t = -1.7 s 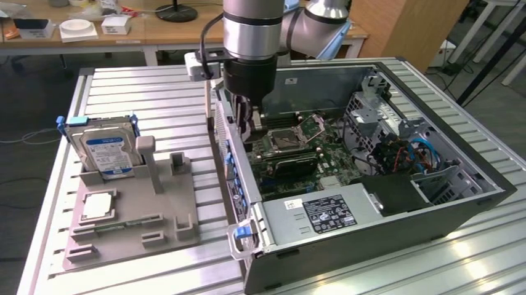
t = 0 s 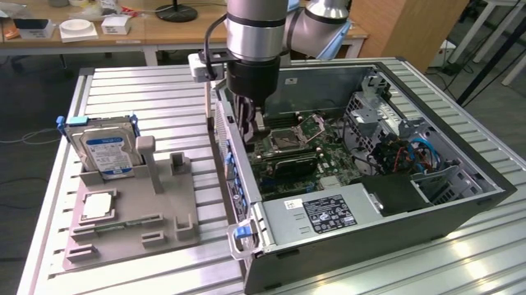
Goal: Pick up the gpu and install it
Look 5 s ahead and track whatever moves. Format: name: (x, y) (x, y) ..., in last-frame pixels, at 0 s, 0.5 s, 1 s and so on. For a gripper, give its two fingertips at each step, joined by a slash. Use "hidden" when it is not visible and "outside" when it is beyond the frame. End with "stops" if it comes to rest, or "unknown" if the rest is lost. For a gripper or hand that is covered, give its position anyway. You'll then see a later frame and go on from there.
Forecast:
gripper: (247, 151)/(247, 151) (247, 152)/(247, 153) (247, 153)/(247, 153) (248, 153)/(248, 154) (257, 152)/(257, 152) (268, 152)/(268, 152) (278, 153)/(278, 153) (287, 153)/(287, 154) (287, 155)/(288, 155) (288, 158)/(288, 158) (287, 160)/(288, 160)

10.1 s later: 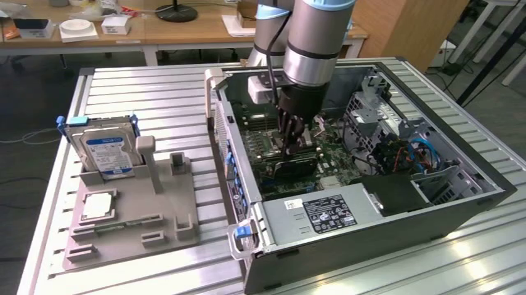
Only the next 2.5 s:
gripper: (286, 159)/(286, 159) (286, 160)/(286, 160) (285, 160)/(286, 160) (286, 157)/(286, 157) (287, 152)/(288, 152) (289, 147)/(289, 147)

